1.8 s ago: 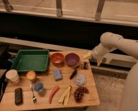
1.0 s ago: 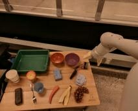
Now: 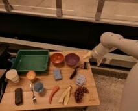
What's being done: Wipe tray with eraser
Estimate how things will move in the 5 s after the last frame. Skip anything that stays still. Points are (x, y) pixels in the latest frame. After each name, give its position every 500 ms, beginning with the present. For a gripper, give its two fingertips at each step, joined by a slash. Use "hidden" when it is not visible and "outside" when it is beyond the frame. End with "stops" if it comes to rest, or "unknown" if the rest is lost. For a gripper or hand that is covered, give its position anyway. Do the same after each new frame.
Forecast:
robot's right gripper: (85, 58)/(98, 64) (83, 57)/(97, 62) (67, 58)/(82, 60) (53, 62)/(68, 62) (53, 62)/(68, 62) (39, 67)/(55, 63) (25, 74)/(41, 68) (18, 78)/(35, 70) (15, 82)/(31, 73) (10, 93)/(26, 81) (8, 94)/(24, 83)

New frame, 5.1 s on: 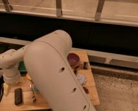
black rectangular eraser: (19, 96) (19, 96) (19, 96) (19, 96) (19, 96) (18, 97) (18, 95) (17, 90) (20, 80) (25, 71) (26, 69)
robot's right gripper: (9, 94)/(25, 82) (5, 97)/(21, 85) (8, 98)/(24, 87) (9, 97)/(25, 87) (9, 97)/(25, 87) (13, 96)/(21, 91) (16, 93)/(18, 91) (14, 86)/(16, 85) (16, 76)/(18, 75) (24, 64)/(26, 63) (24, 64)/(26, 63)

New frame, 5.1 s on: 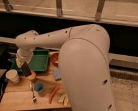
black rectangular eraser: (26, 69) (29, 62) (31, 58) (33, 56) (35, 59) (37, 61) (37, 60) (36, 61) (39, 61) (37, 59) (34, 59)
robot's right gripper: (24, 64)/(26, 63) (27, 57)/(29, 56) (32, 50)/(33, 50) (31, 50)/(33, 50) (35, 53)/(36, 53) (39, 55)/(40, 55) (38, 54)/(39, 54) (35, 55)/(37, 55) (40, 56)/(41, 56) (37, 53)/(38, 53) (32, 54)/(34, 54)

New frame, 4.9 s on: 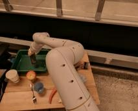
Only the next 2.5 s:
black rectangular eraser: (33, 59) (37, 61) (36, 59) (29, 61) (31, 64) (36, 63)
robot's right gripper: (33, 53)/(34, 53) (36, 57)/(38, 56) (36, 54)/(38, 54) (28, 54)/(30, 54) (29, 60)/(30, 59) (36, 59)/(37, 59)

